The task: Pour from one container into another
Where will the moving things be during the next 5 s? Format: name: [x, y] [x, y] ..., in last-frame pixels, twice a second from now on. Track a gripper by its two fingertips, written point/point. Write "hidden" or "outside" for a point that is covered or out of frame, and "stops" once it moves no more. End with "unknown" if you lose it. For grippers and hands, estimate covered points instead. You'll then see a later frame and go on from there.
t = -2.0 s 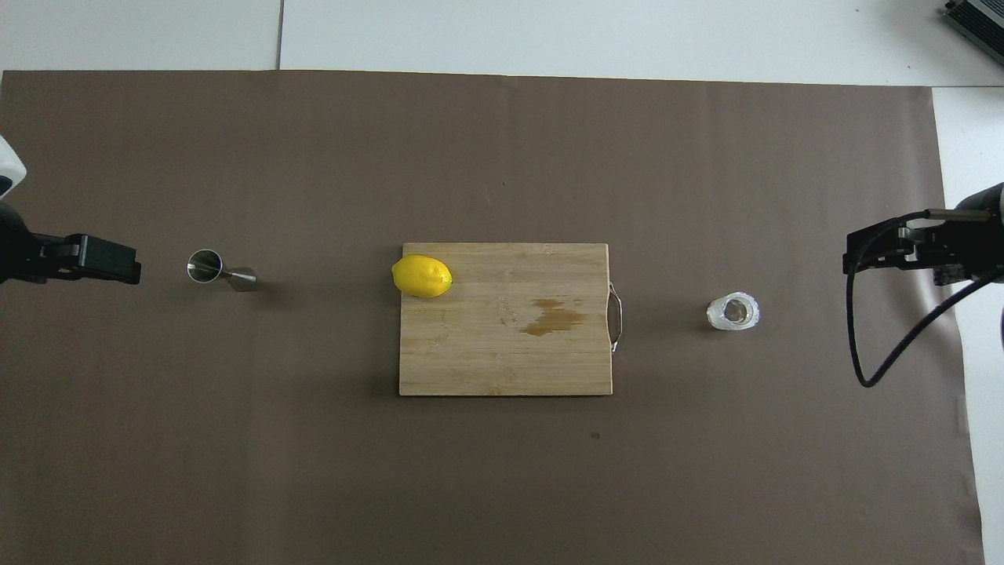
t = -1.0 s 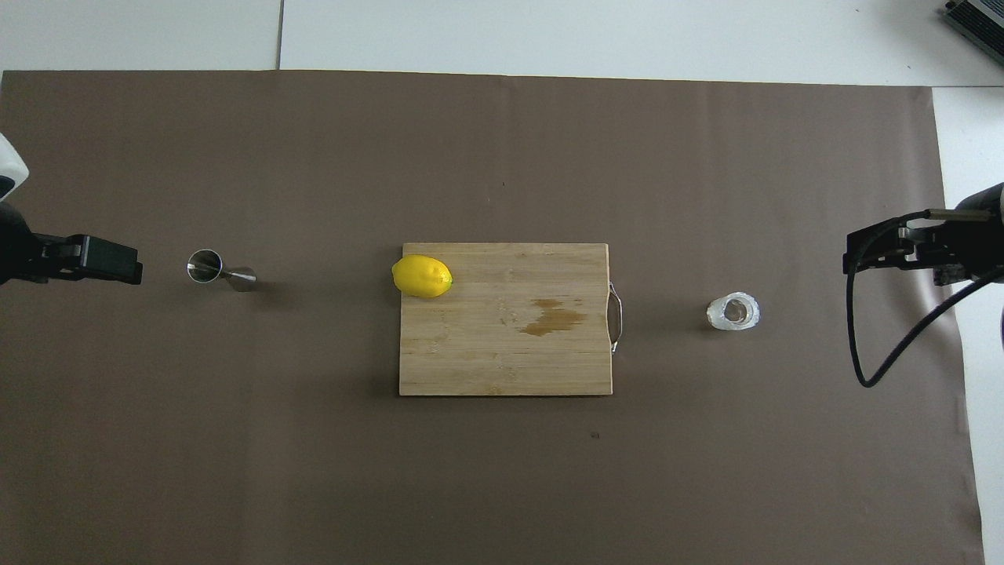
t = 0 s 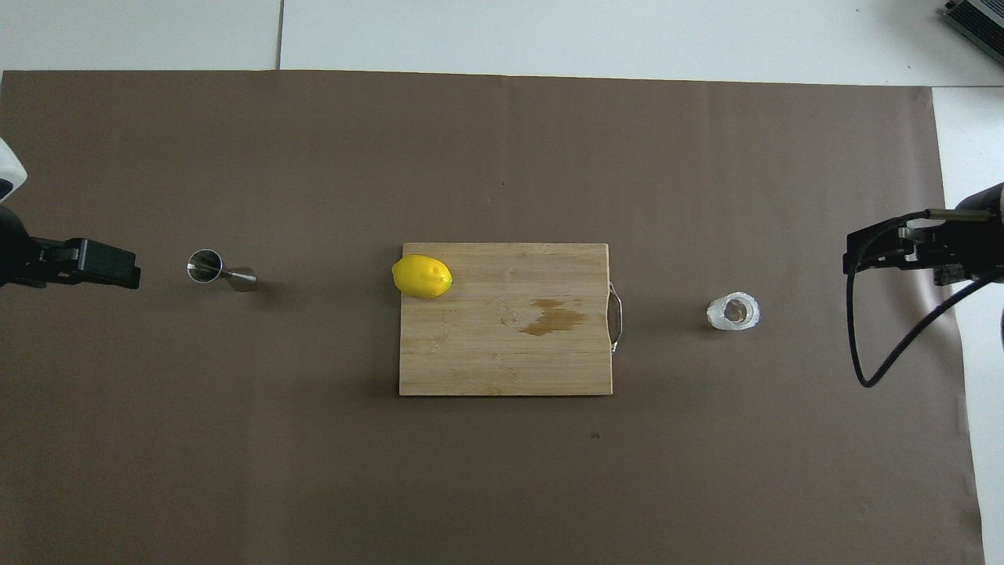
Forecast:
robot's left gripper: [128, 276]/[40, 276] [122, 263]/[34, 289] [117, 250]/[51, 308] [100, 245]/[62, 318] [171, 243]/[146, 314] [179, 253]/[160, 324] [181, 264]/[161, 329] [175, 235]/[164, 300] [177, 231]/[169, 294] [186, 234]/[178, 294] [200, 235]/[192, 294]

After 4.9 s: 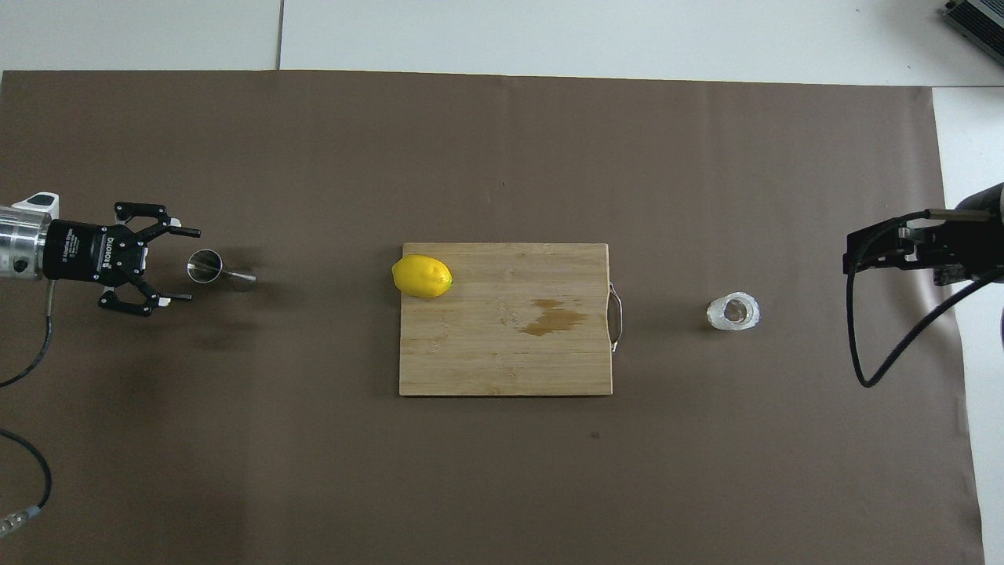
steel jigger: [220, 272] [220, 272] [220, 272] [220, 272] [220, 272] [220, 273] [220, 275] [221, 272] [244, 261] [310, 250] [405, 248]
robot's left gripper: [196, 235]/[188, 294] [204, 237]/[196, 296] [211, 242]/[203, 300] [214, 244]/[207, 299] [216, 247]/[209, 298] [219, 254]/[214, 292] [220, 258]/[216, 289] [222, 256]/[218, 288] [242, 243]/[237, 275] [306, 227]/[299, 262] [404, 209]/[403, 245]

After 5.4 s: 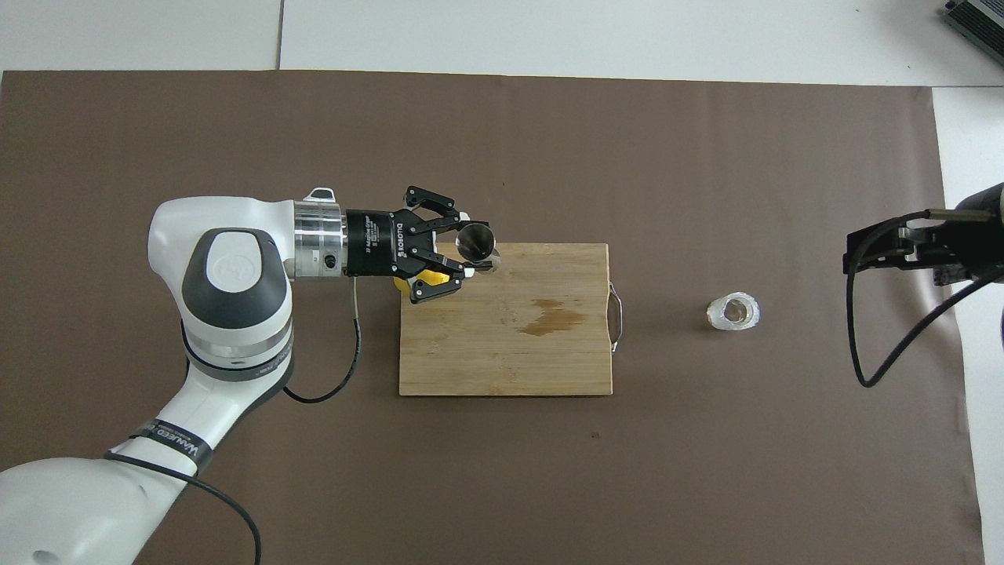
steel jigger: [479, 246] [521, 282] [528, 299] stops
robot's left gripper: [486, 227]/[490, 261] [526, 262]/[532, 294] [535, 284]/[541, 315] [533, 287]/[539, 318] [532, 288]/[538, 320] [529, 281]/[538, 329] [529, 268]/[539, 327] [486, 250]/[487, 320] [420, 243]/[405, 313] [388, 238]/[357, 299] [343, 231]/[291, 268]

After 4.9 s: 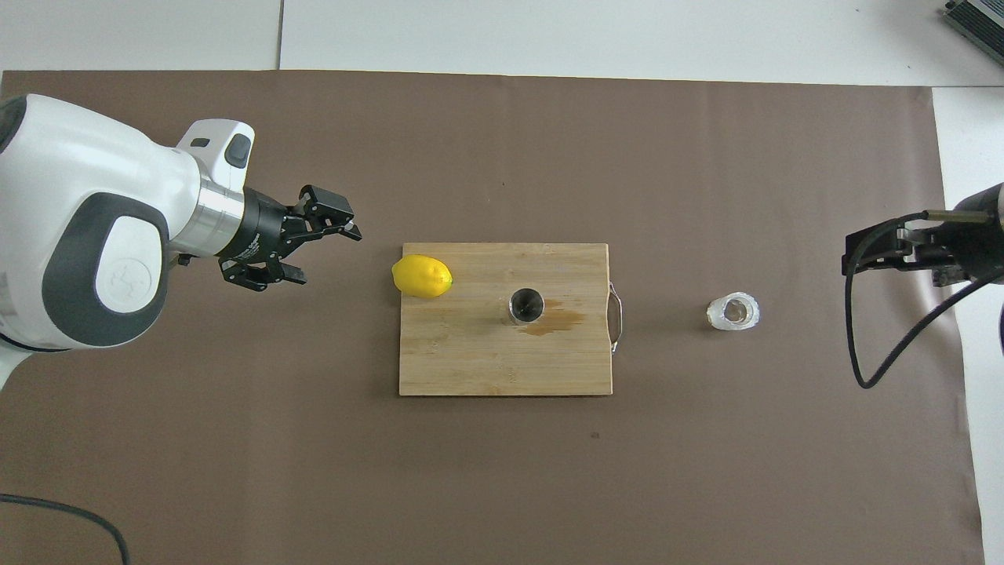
small clear glass: [733, 312] [733, 312] [733, 312] [733, 312] [733, 312] [733, 312] [733, 312] [732, 312] [726, 307] [706, 292] [652, 282]
robot's left gripper: [351, 232]/[301, 272] [264, 218]/[198, 236] [181, 218]/[101, 236] [152, 216]/[68, 236] [137, 218]/[51, 237] [125, 229]/[41, 249] [124, 240]/[39, 253] [125, 241]/[39, 253] [125, 242]/[38, 253] [123, 252]/[35, 263] [123, 253]/[34, 263]
robot's right gripper: [935, 275]/[849, 265] [898, 280]/[819, 288] [855, 277]/[808, 324] [794, 281]/[784, 338] [759, 280]/[762, 335] [734, 286]/[740, 339] [727, 289]/[733, 341] [723, 293]/[727, 334] [719, 296]/[722, 325] [701, 280]/[702, 310] [646, 263]/[642, 295]

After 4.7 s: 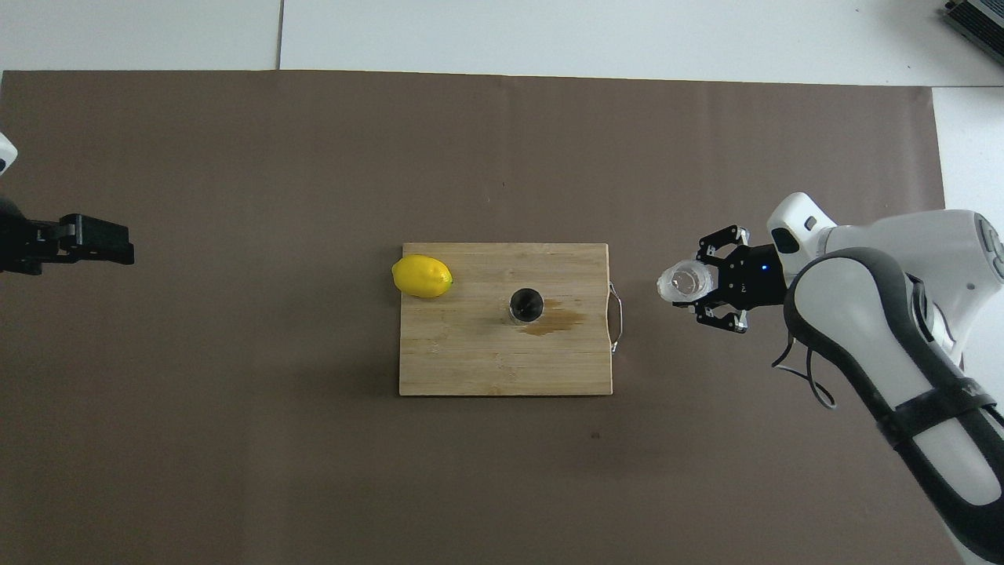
small clear glass: [684, 282] [625, 282] [565, 281] [552, 289] hidden hidden [561, 281] [555, 279] stops
robot's right gripper: [677, 269]/[676, 301] [622, 260]/[617, 293] [574, 268]/[566, 302] [567, 270]/[563, 305] [571, 270]/[573, 305] [569, 264]/[575, 298] [561, 259]/[571, 292] [554, 257]/[567, 289] stops

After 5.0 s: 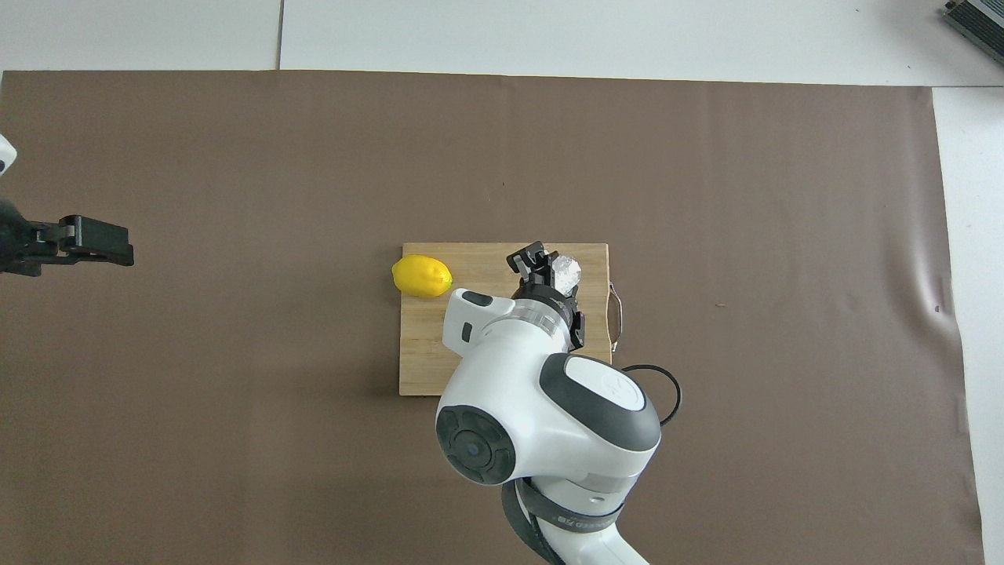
small clear glass: [554, 278] [554, 278] [550, 279] [560, 279] hidden hidden [673, 287] [703, 295] [728, 308] stops
robot's right gripper: [551, 254]/[568, 283] [550, 254]/[567, 284] [546, 259]/[560, 291] [561, 256]/[571, 289] [562, 262]/[569, 296] [585, 260]/[592, 294] [644, 264]/[650, 296] [699, 281]/[705, 311] [720, 294]/[726, 322] [720, 295]/[727, 325] [725, 283]/[737, 335]

